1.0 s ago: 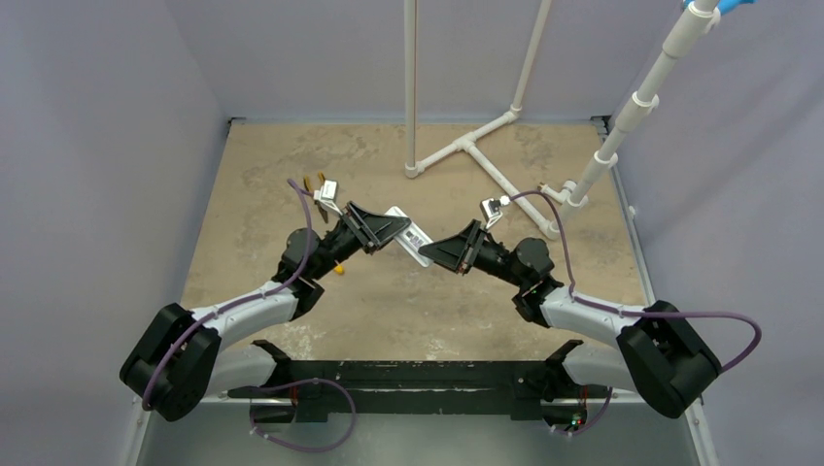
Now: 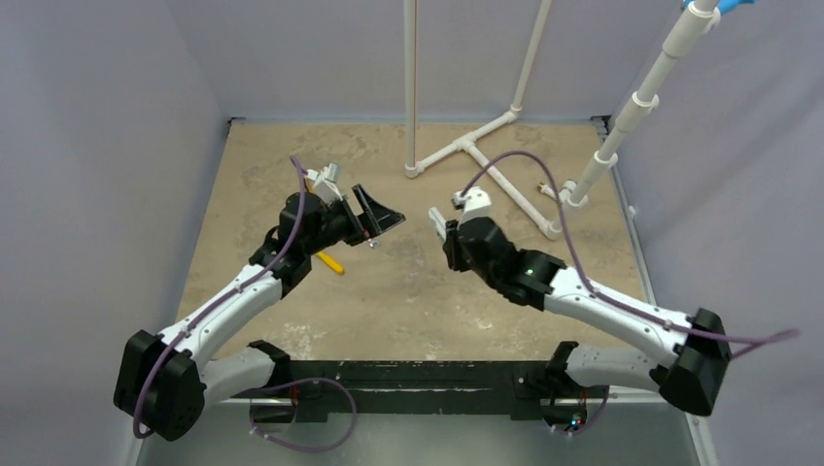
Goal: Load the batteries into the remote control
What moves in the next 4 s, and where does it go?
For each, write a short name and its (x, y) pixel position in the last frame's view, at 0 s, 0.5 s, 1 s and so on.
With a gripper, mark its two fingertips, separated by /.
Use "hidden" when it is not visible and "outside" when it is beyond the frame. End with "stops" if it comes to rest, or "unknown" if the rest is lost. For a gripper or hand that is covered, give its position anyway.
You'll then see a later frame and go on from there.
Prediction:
white remote control: (443, 233) (445, 271) (444, 277) stops
robot's left gripper: (381, 225)/(403, 216) (348, 230)/(374, 218) (335, 235)/(362, 223) (337, 242)/(364, 229) (330, 240)/(358, 228) (322, 241)/(350, 228) (317, 243)/(346, 232) (312, 248)/(342, 237) (309, 247)/(340, 236)
robot's right gripper: (447, 244)/(455, 242) (460, 277)/(465, 272) (451, 283)/(454, 277) (443, 297)/(449, 281) (429, 310)/(441, 289) (431, 269)/(455, 256) (462, 254)/(489, 252) (481, 250)/(511, 251) (484, 249)/(518, 249)

